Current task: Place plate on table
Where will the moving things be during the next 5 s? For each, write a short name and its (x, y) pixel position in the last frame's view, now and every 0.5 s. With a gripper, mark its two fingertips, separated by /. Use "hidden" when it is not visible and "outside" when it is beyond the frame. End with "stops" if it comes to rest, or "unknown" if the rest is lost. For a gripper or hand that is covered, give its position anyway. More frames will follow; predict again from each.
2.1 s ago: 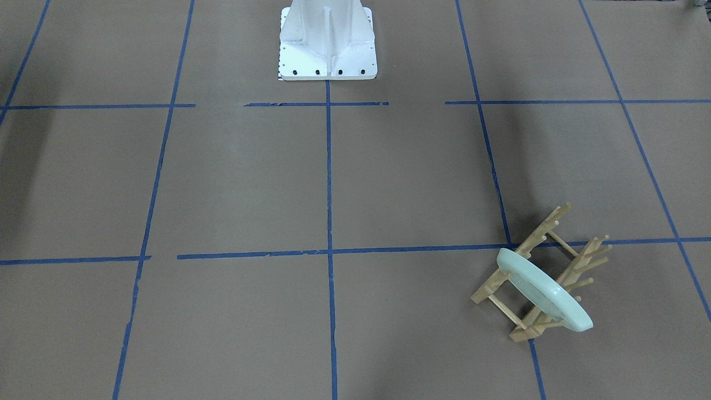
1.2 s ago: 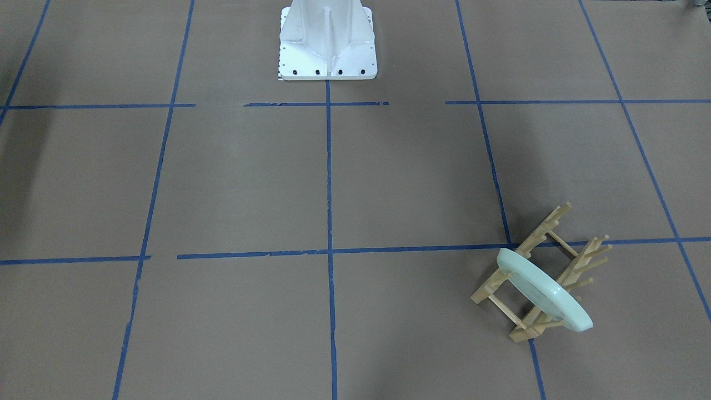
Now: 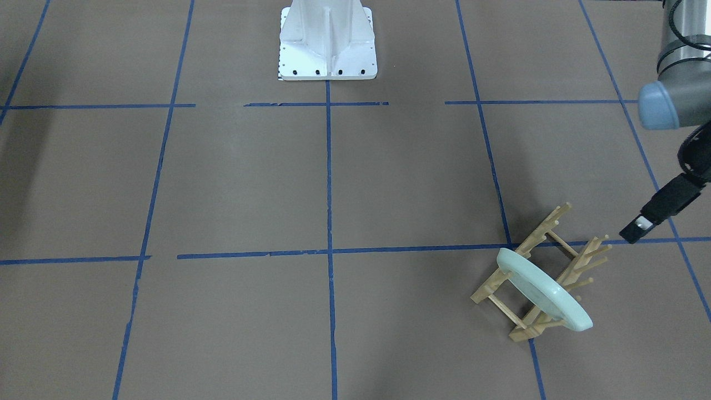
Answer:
pale green plate: (544, 290) (544, 290) (544, 290) (549, 292) (558, 294) (587, 287) (595, 263) (572, 230) (537, 209) (484, 216) (463, 221)
robot's left gripper: (642, 233)/(631, 238) (587, 268)/(572, 280) (562, 285)/(544, 298) (548, 289)/(532, 299) (547, 296)/(545, 297) (594, 281)/(593, 282) (647, 249)/(647, 250) (607, 201)/(606, 201) (505, 198)/(504, 198) (433, 202)/(431, 202) (401, 212)/(399, 212)

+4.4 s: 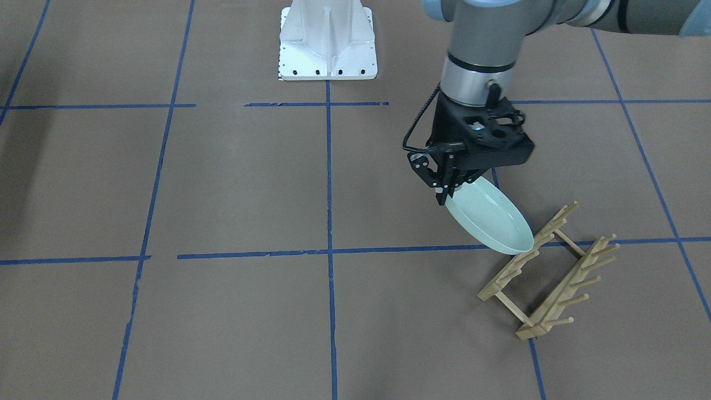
pale green plate: (489, 214) (467, 220) (446, 225) (427, 227) (415, 219) (408, 226) stops
robot's left gripper: (446, 202)/(444, 202) (405, 211)/(403, 211) (398, 213)/(397, 213) (386, 207)/(385, 207) (378, 198)/(376, 197) (385, 196)/(376, 193) (394, 184)/(356, 171) (436, 194)/(386, 183) (598, 222)/(540, 206) outside outside

